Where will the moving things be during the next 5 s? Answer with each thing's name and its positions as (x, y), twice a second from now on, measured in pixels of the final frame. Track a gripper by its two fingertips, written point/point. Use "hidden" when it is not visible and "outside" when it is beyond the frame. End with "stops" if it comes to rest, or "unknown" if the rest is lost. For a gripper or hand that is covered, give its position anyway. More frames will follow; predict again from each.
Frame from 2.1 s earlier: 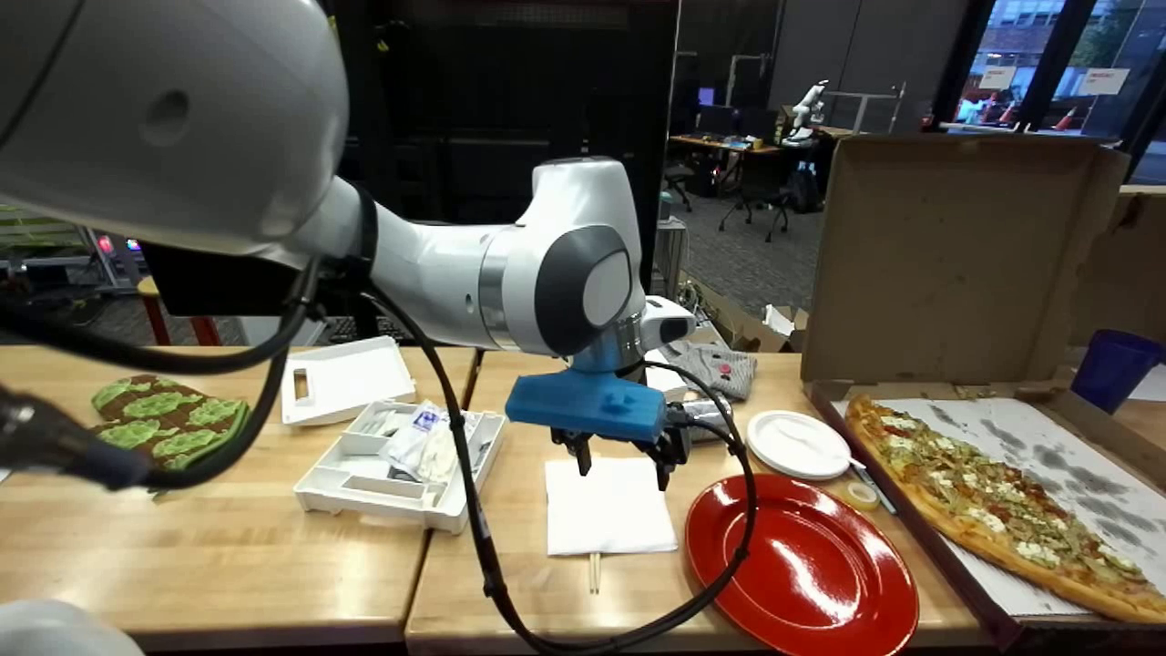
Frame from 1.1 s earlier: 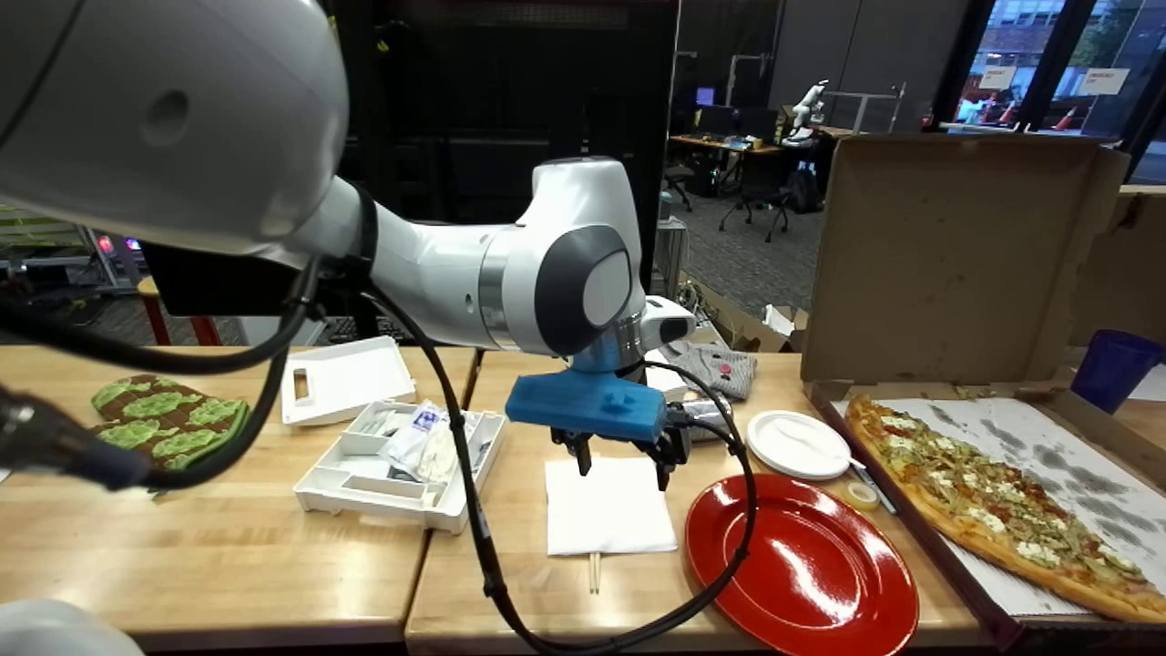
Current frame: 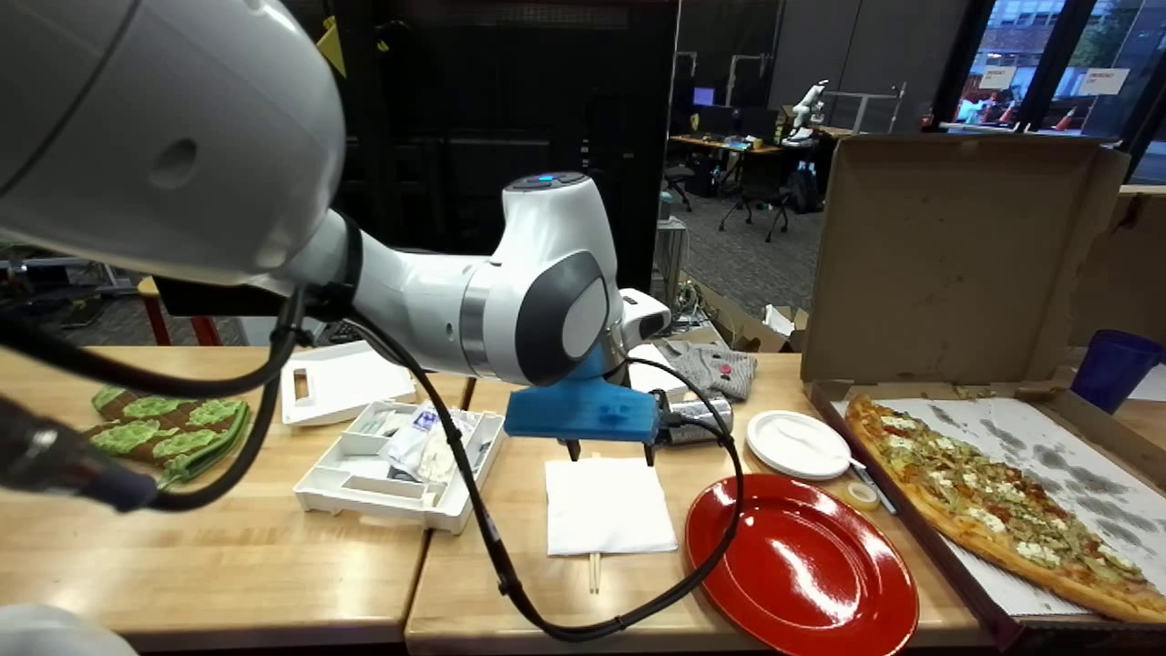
gripper: (650, 461)/(581, 458) (612, 450)/(545, 453) (565, 447)/(502, 457) (566, 448)/(503, 458) (505, 470)/(441, 481) (459, 483)/(393, 498) (437, 460)/(372, 482) (405, 446)/(341, 474) (403, 431)/(342, 460) (422, 427)/(362, 454) (438, 427)/(380, 452)

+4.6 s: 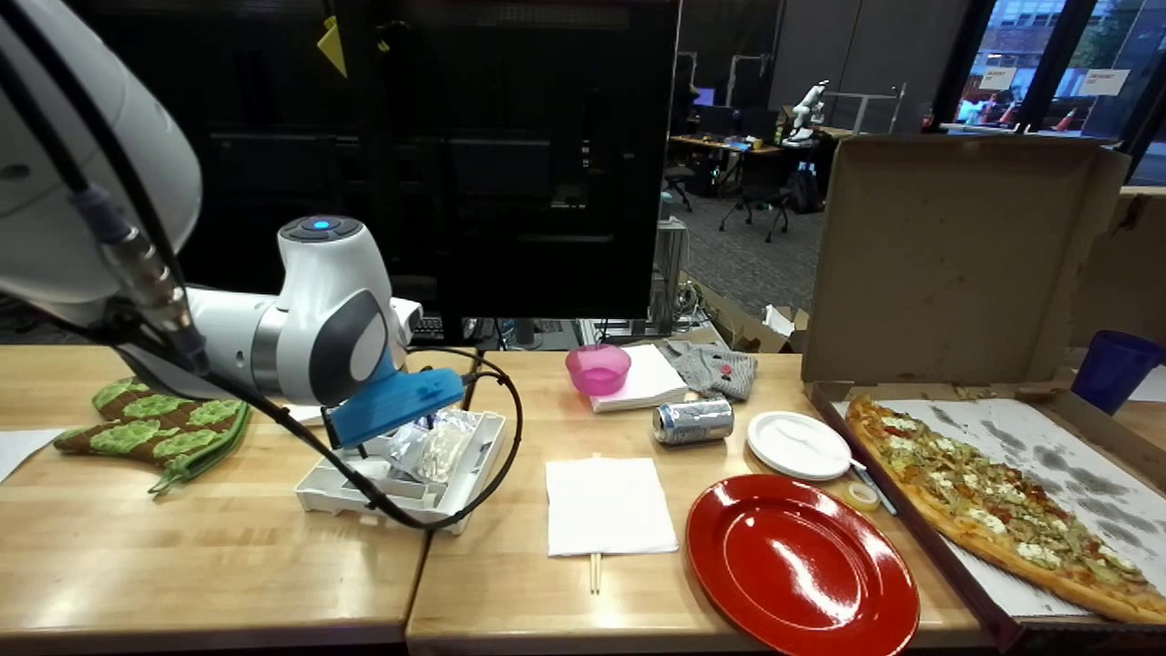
clear bag of cream gloves: (441, 456) (445, 449) (450, 443) (453, 437) (449, 431) (440, 433) (433, 434) stops
gripper: (427, 427)/(368, 453) (438, 428)/(384, 451) (426, 436)/(403, 445) (419, 438)/(413, 440) (414, 439)/(412, 439) (405, 442)/(403, 443) (397, 442)/(396, 443) (398, 450)/(396, 450) (406, 445)/(389, 451) (406, 444)/(383, 452) (395, 447)/(394, 448)

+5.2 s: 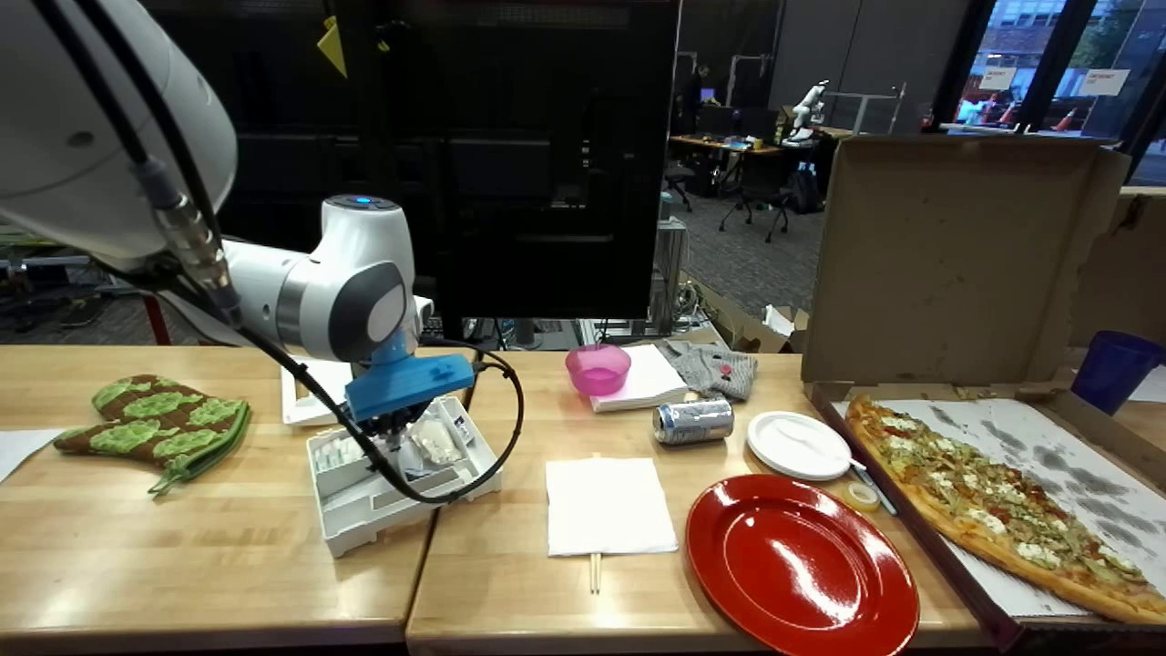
white packet with purple print: (397, 445) (397, 443) (393, 434) (394, 414) (410, 386) (449, 368) (502, 371) (543, 390) (578, 409) (589, 425) (590, 438)
gripper: (395, 447)/(394, 447) (390, 438)/(390, 439) (385, 414)/(384, 414) (383, 382)/(382, 383) (400, 355)/(399, 356) (445, 340)/(445, 340) (499, 346)/(498, 346) (543, 361)/(542, 361) (579, 378)/(578, 377) (592, 395)/(591, 395) (588, 413)/(587, 413)

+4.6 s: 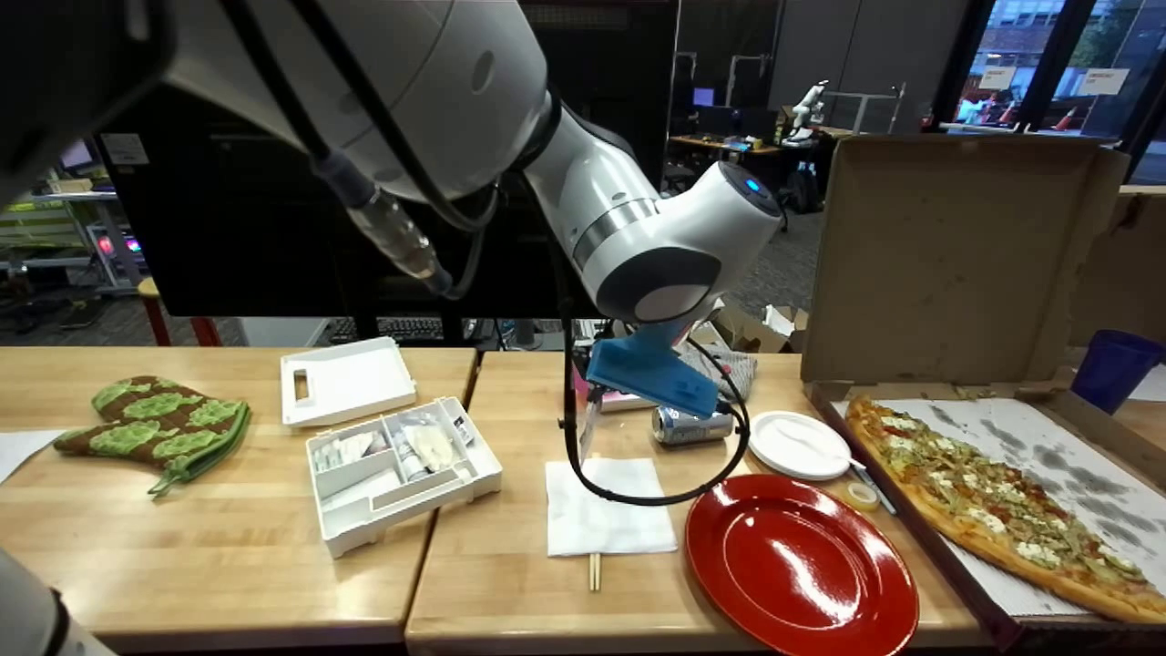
white packet with purple print: (590, 428) (589, 439) (572, 445) (561, 448) stops
gripper: (591, 398)/(590, 398) (589, 416)/(585, 414) (596, 413)/(562, 403) (579, 395)/(523, 385) (503, 413)/(443, 419) (462, 426)/(402, 448) (447, 425)/(390, 454) (448, 420)/(394, 451) (446, 429)/(402, 454) (434, 441)/(421, 448) (441, 439)/(421, 451)

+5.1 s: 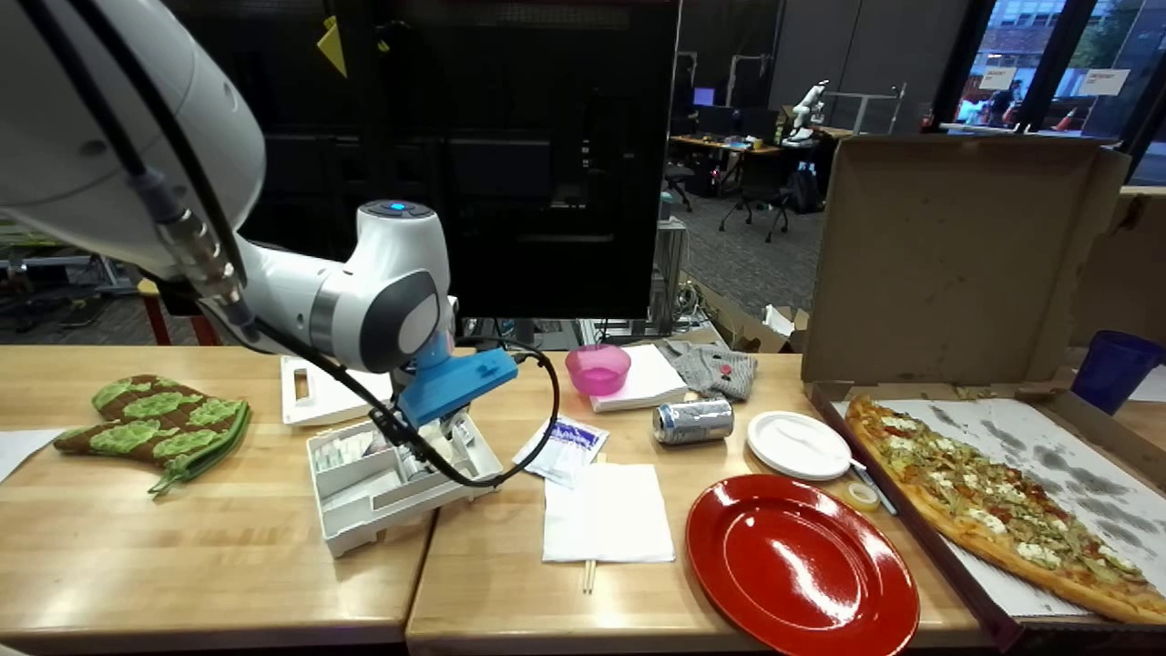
clear bag of cream gloves: (430, 445) (431, 445) (431, 446) (432, 446) (432, 446) (434, 446) (442, 444) (447, 442) (447, 439) (445, 434) (449, 424)
gripper: (445, 438)/(417, 453) (443, 445)/(423, 456) (444, 448)/(423, 460) (448, 447)/(418, 464) (447, 449)/(420, 465) (445, 455)/(421, 468) (438, 458)/(437, 459) (438, 457)/(436, 458) (432, 450)/(430, 451) (420, 442)/(418, 444) (429, 420)/(426, 421)

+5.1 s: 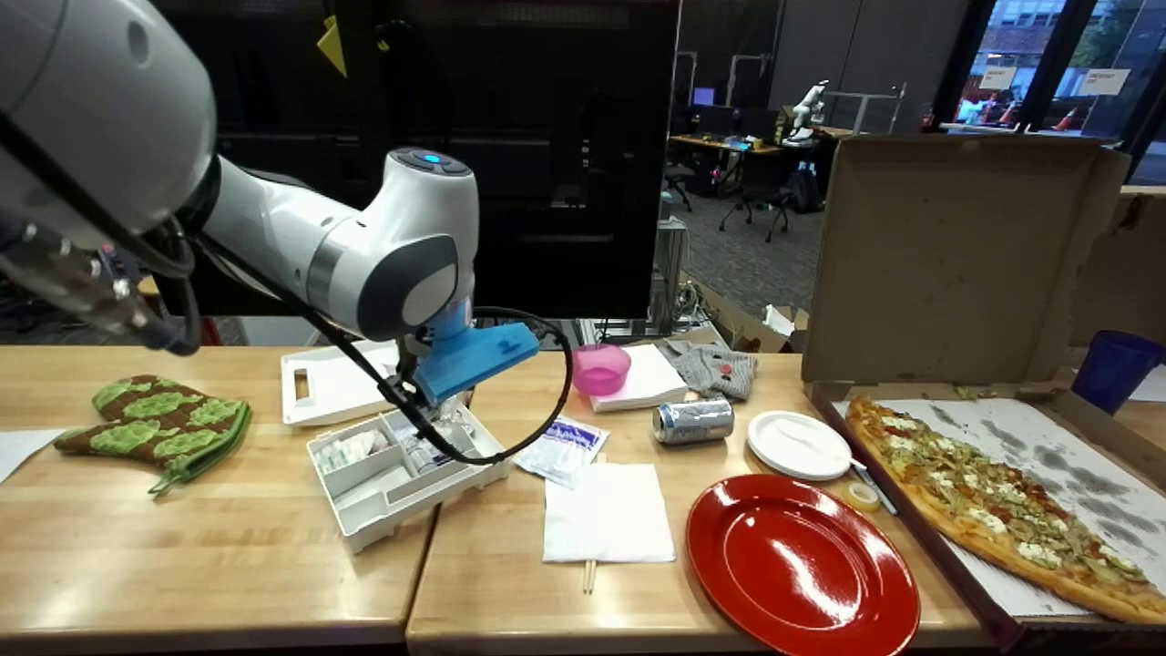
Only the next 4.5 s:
clear bag of cream gloves: (450, 423) (478, 428) (509, 438) (540, 452) (550, 459) stops
gripper: (432, 418)/(430, 419) (468, 419)/(465, 420) (500, 418)/(498, 418) (523, 424)/(520, 425) (542, 440)/(540, 440) (551, 442)/(529, 442) (541, 436)/(490, 440) (509, 432)/(451, 450) (508, 422)/(452, 452) (495, 429)/(448, 467)

